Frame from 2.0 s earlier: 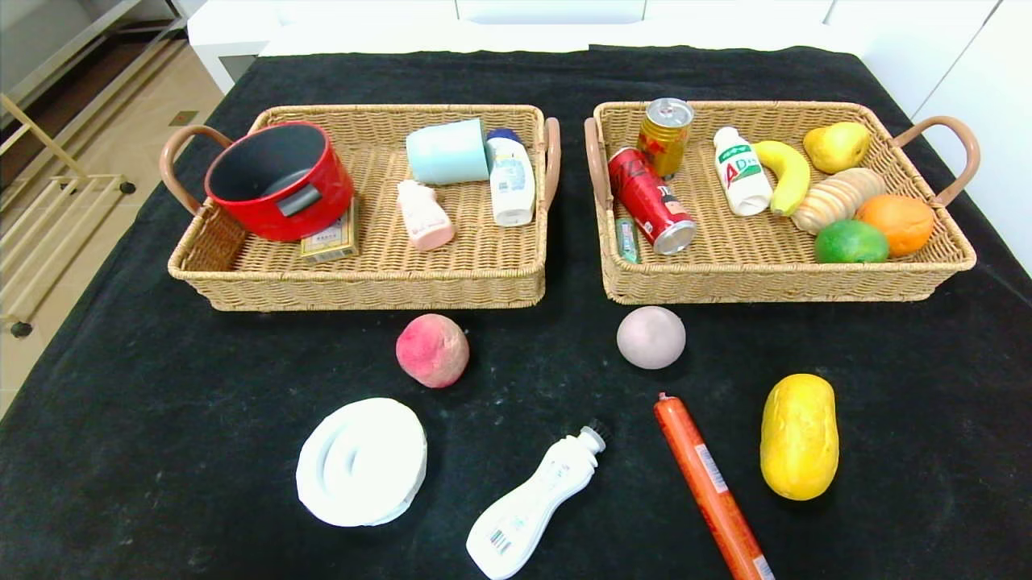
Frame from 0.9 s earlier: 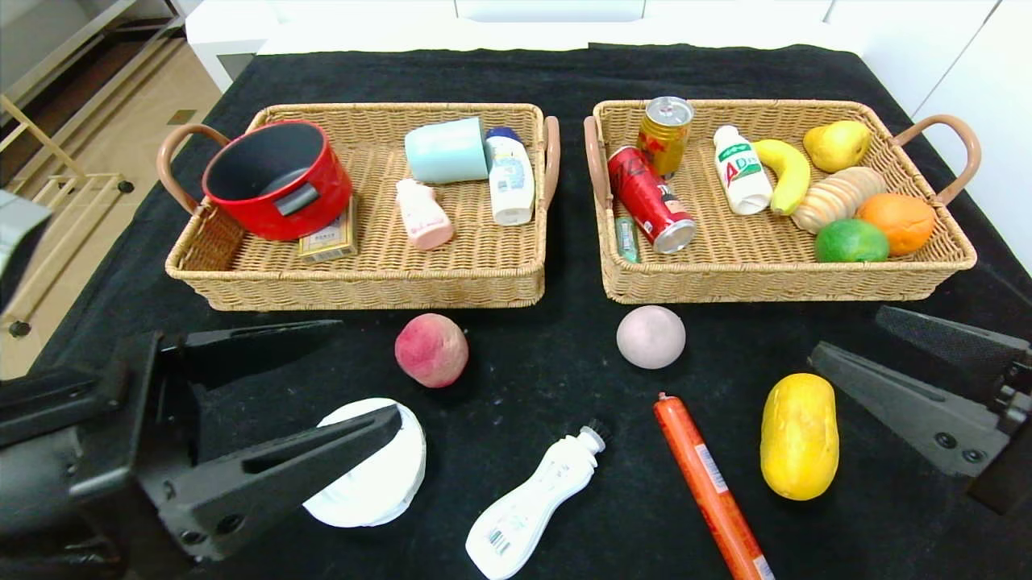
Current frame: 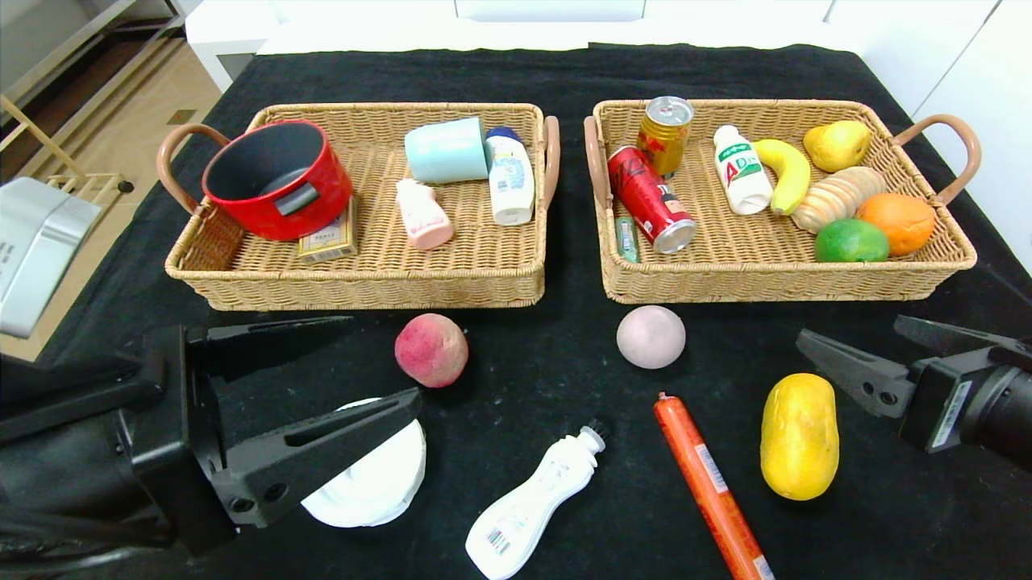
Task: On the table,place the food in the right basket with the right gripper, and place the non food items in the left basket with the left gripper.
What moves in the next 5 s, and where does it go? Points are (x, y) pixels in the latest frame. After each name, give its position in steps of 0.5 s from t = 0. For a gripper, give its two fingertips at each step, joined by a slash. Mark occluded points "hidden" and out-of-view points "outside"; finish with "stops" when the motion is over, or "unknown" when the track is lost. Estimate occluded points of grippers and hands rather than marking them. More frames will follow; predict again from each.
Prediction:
yellow mango: (800, 437) (800, 437) (800, 437) (800, 437) (800, 437) (800, 437) (800, 437) (800, 437) (816, 427) (830, 332) (825, 271)
robot's right gripper: (811, 337)/(905, 324) (840, 365)/(946, 375) (795, 377)/(897, 399) (764, 382)/(861, 407) (749, 393)/(844, 418) (759, 400)/(830, 418) (765, 410)/(817, 423) (764, 411)/(815, 424) (782, 396)/(835, 407) (796, 298)/(849, 309) (801, 218)/(852, 230)

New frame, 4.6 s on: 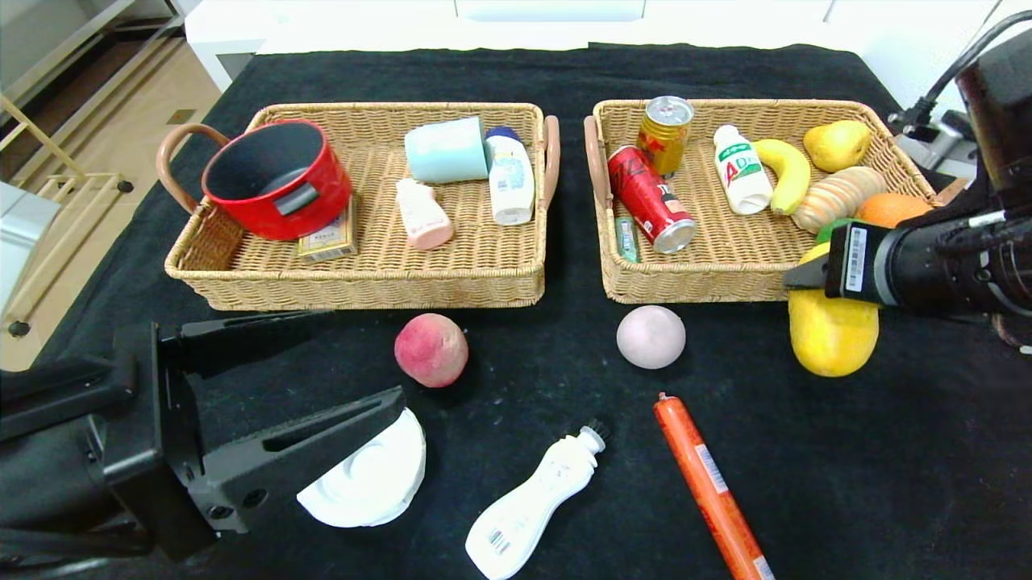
yellow mango: (832, 311) (823, 261) (815, 210) (804, 201) (784, 234) (789, 234) (793, 232) hidden hidden (797, 230) (797, 230)
robot's right gripper: (796, 276)/(850, 286) (800, 210)/(850, 221) (795, 168)/(840, 183) (788, 166)/(836, 182) (776, 162)/(844, 184) (748, 198)/(834, 217) (701, 261)/(800, 279) (638, 302)/(740, 311) (611, 318)/(707, 325) (614, 324)/(705, 330) (615, 330)/(704, 335)

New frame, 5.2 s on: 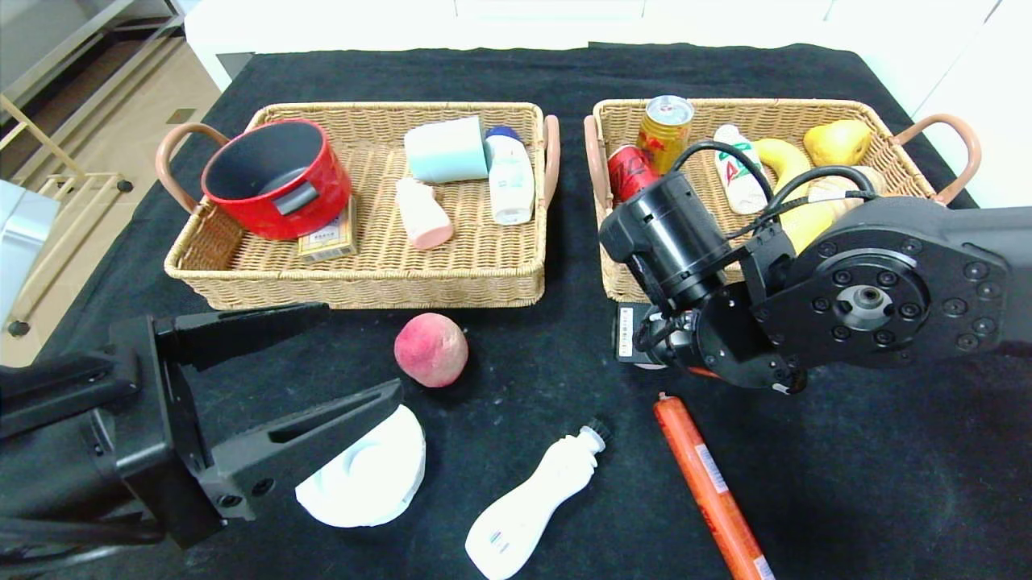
pale pink round bun: (651, 337) (651, 350) (652, 353) (658, 343) (681, 316) (705, 289) (730, 242) (741, 219) (735, 220) (731, 216) (721, 245)
robot's left gripper: (326, 313)/(390, 394) (326, 313)/(389, 394) (326, 315)/(391, 394) (329, 318)/(393, 397) (329, 320)/(393, 397) (324, 322)/(387, 398) (319, 317)/(385, 391) (316, 318)/(385, 401) (316, 323)/(385, 411) stops
robot's right gripper: (626, 332)/(692, 336) (654, 337)/(661, 338) (652, 340)/(659, 341) (659, 328)/(666, 329) (678, 302)/(685, 303) (708, 266)/(716, 268) (738, 213)/(746, 215) (745, 200)/(753, 201) (735, 201)/(750, 203) (710, 199)/(773, 207) (702, 199)/(783, 210)

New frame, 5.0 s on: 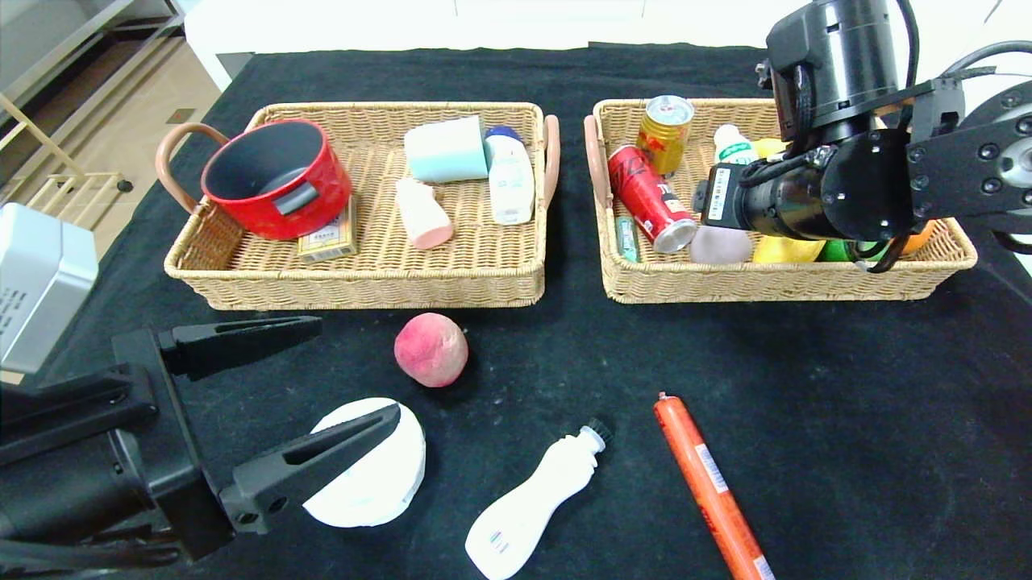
robot's right gripper: (702, 199)/(783, 210) (702, 266)/(798, 261) (701, 369)/(802, 342) (685, 422)/(786, 384) (665, 465)/(762, 421) (654, 475)/(749, 436) (648, 473)/(741, 437) (657, 469)/(724, 443) (679, 462)/(700, 454) stops

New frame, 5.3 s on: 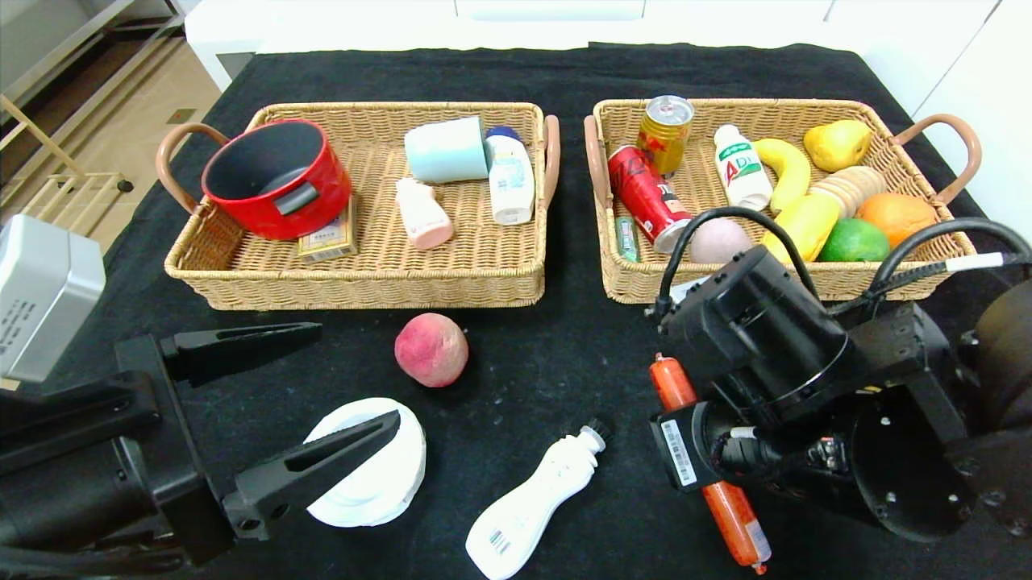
orange-red wrapped sausage: (709, 464) (707, 360) (714, 255) (716, 177) (732, 135) (736, 130) (723, 150) (708, 194) stops
robot's right gripper: (677, 421)/(699, 413) (678, 321)/(702, 316) (693, 220)/(717, 219) (707, 150)/(729, 153) (729, 108)/(750, 114) (732, 109)/(752, 114) (724, 120)/(743, 125) (702, 118)/(761, 133) (681, 122)/(758, 139) (648, 183)/(737, 183) (649, 300)/(721, 259)

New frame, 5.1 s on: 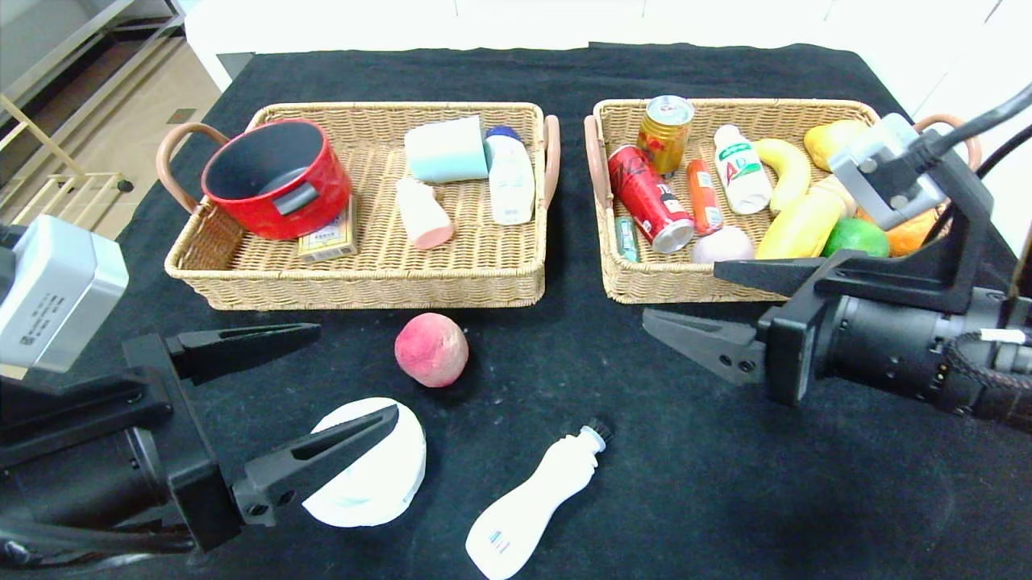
robot's left gripper: (317, 334)/(386, 416) (320, 335)/(390, 415) (332, 349)/(406, 429) (352, 363)/(427, 446) (317, 348)/(403, 418) (294, 347)/(384, 387) (261, 393)/(357, 422) (247, 437)/(342, 467) (255, 443)/(348, 473) (268, 432)/(359, 460) (277, 439)/(350, 460)
robot's right gripper: (656, 317)/(724, 269) (725, 422)/(763, 338) (755, 458)/(785, 367) (780, 448)/(809, 366) (788, 446)/(817, 364) (808, 441)/(837, 356) (818, 428)/(850, 345) stops

